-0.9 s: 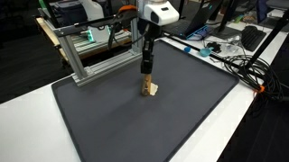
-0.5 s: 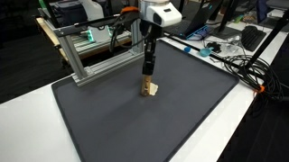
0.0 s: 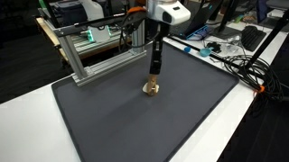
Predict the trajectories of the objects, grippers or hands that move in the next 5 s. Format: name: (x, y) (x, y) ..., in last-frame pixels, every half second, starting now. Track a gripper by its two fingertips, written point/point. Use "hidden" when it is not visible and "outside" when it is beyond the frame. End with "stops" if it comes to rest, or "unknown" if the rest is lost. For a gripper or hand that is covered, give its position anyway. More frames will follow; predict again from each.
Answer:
wooden dough roller: (152, 83) (157, 83) (164, 83) (170, 82) (172, 76) (172, 75) (172, 76) (172, 75) (177, 63) (176, 63) (180, 63)
gripper: (155, 66)/(156, 60) (159, 66)/(159, 59) (165, 65)/(164, 59) (172, 65)/(171, 59) (174, 56)/(172, 51) (173, 57)/(171, 51) (173, 57)/(171, 51) (173, 57)/(172, 51) (178, 40)/(177, 36) (177, 40)/(176, 36) (179, 41)/(180, 37)

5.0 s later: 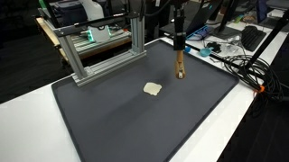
wooden dough roller: (180, 63) (184, 59) (173, 54) (173, 54) (163, 52) (152, 46) (141, 43) (134, 39) (131, 36) (129, 34) (128, 32)
gripper: (179, 41)/(180, 37) (180, 34)/(185, 30) (168, 23)/(175, 22) (168, 23)/(175, 22) (162, 25)/(169, 24) (145, 20)/(153, 18) (138, 21)/(146, 19) (129, 11)/(138, 10) (123, 14)/(131, 13) (122, 10)/(130, 9) (122, 9)/(130, 8)

